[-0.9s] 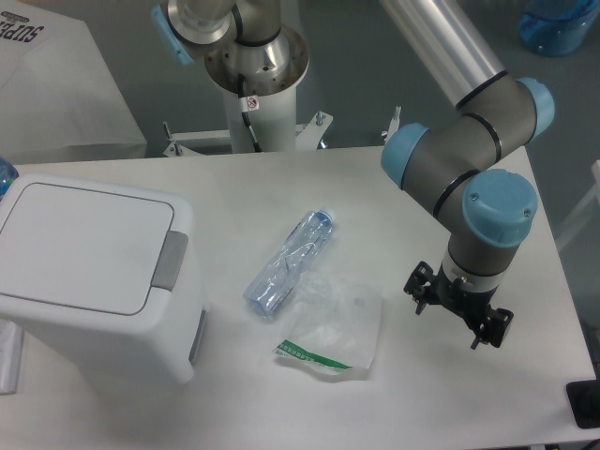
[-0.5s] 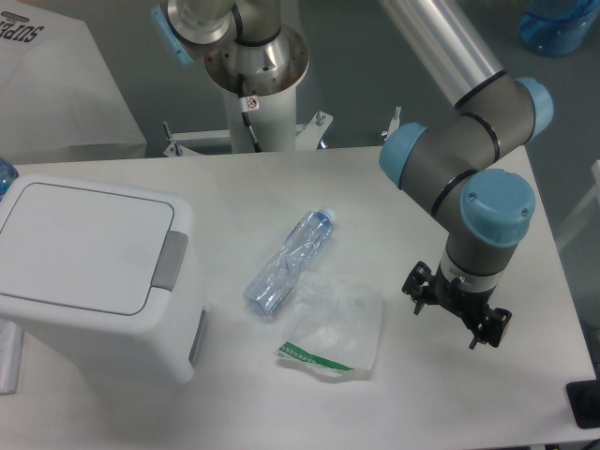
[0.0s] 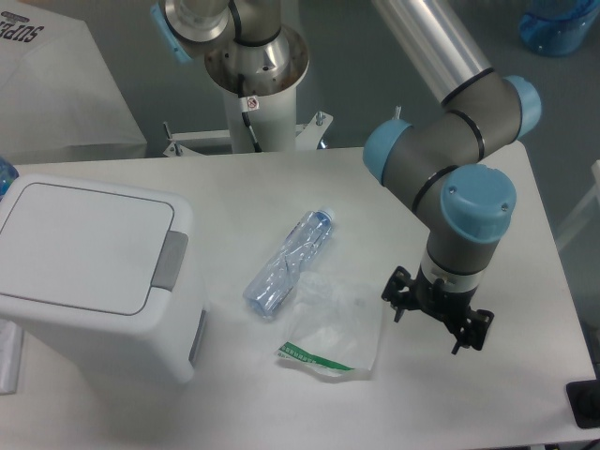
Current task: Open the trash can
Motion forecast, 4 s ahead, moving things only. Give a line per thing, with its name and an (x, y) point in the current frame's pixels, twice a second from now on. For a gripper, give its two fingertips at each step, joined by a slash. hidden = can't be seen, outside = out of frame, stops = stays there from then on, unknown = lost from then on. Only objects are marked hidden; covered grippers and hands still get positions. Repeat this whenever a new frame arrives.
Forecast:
white trash can lid: (82, 247) (82, 247) (82, 247) (82, 247) (82, 247) (32, 211) (11, 209) stops
gripper: (455, 348)/(403, 318) (408, 347)/(348, 323) (337, 352)/(270, 328) (253, 301)/(188, 266) (244, 302)/(182, 267) (235, 309)/(173, 274) (236, 313)/(174, 279) (356, 345)/(290, 317) (455, 356)/(392, 334)

